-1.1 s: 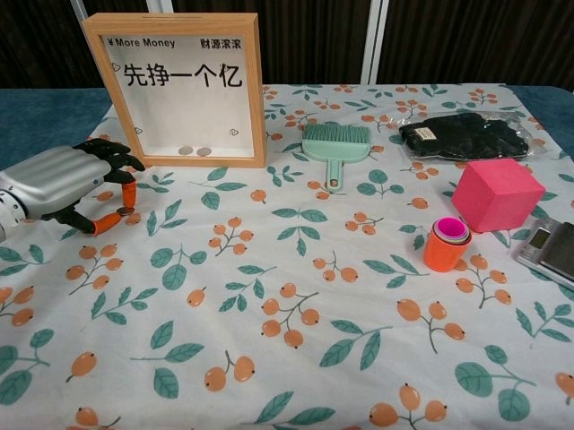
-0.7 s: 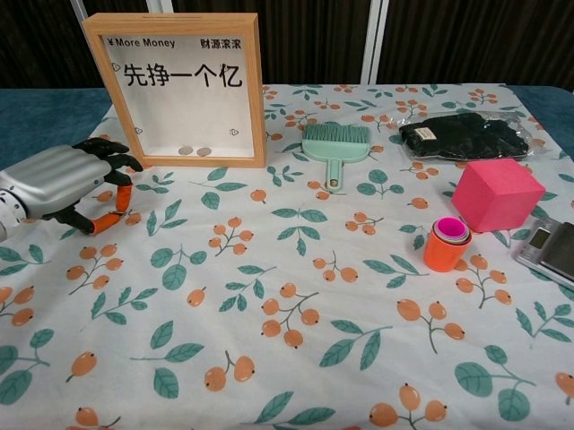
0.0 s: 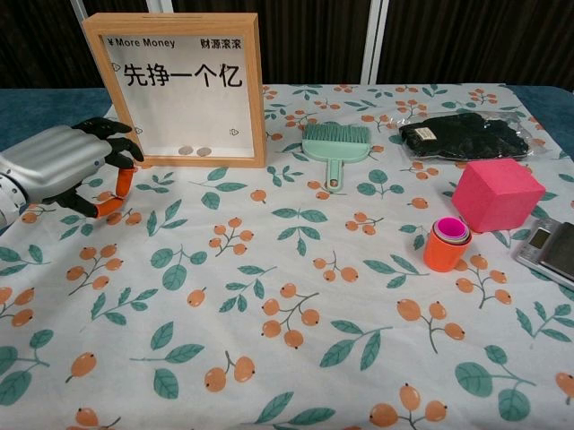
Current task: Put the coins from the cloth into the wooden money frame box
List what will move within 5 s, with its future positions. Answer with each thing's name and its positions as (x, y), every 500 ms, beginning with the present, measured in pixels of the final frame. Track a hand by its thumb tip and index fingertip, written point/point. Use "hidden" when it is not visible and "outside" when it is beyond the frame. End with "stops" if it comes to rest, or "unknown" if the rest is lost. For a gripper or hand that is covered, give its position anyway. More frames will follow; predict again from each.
silver coin: (120, 198) (139, 106) hidden hidden hidden hidden hidden hidden (167, 6) (170, 13) (170, 6)
five-fingered robot hand: (121, 202)/(121, 195) (141, 110)/(140, 103) outside outside outside outside outside (164, 4)/(168, 0) (165, 10)/(169, 4) (168, 15)/(171, 8) (167, 5)/(173, 4)

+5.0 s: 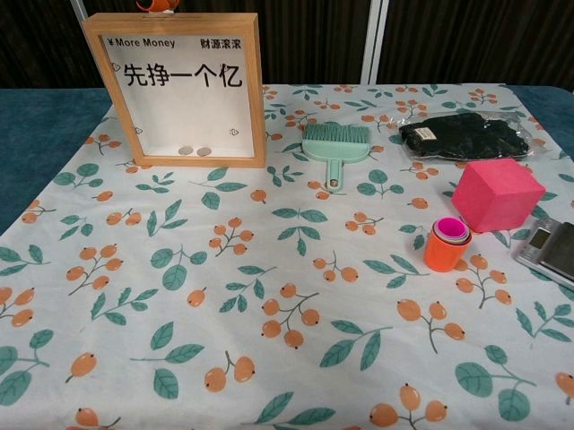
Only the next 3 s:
silver coin: (170, 6) (174, 6) (168, 9) (200, 150) stops

